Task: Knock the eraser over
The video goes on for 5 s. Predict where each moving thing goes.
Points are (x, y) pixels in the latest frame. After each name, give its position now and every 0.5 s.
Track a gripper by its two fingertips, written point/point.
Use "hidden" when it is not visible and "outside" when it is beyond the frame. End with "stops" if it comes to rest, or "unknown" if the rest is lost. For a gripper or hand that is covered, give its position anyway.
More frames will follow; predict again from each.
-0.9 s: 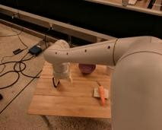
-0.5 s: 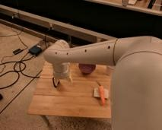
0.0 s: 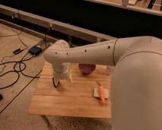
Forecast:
black eraser: (56, 80) (56, 80) (56, 80) (56, 80) (56, 80) (56, 80) (56, 80) (56, 80) (56, 80) (58, 82) (63, 86)
robot's right gripper: (56, 86)/(72, 84) (56, 86)/(72, 84) (56, 86)/(72, 84) (57, 83)/(73, 81) (56, 73)/(71, 73) (54, 69)/(67, 68) (50, 70)/(63, 68) (48, 75)/(61, 72) (51, 83)/(64, 79) (55, 86)/(69, 82) (58, 88)/(72, 85)

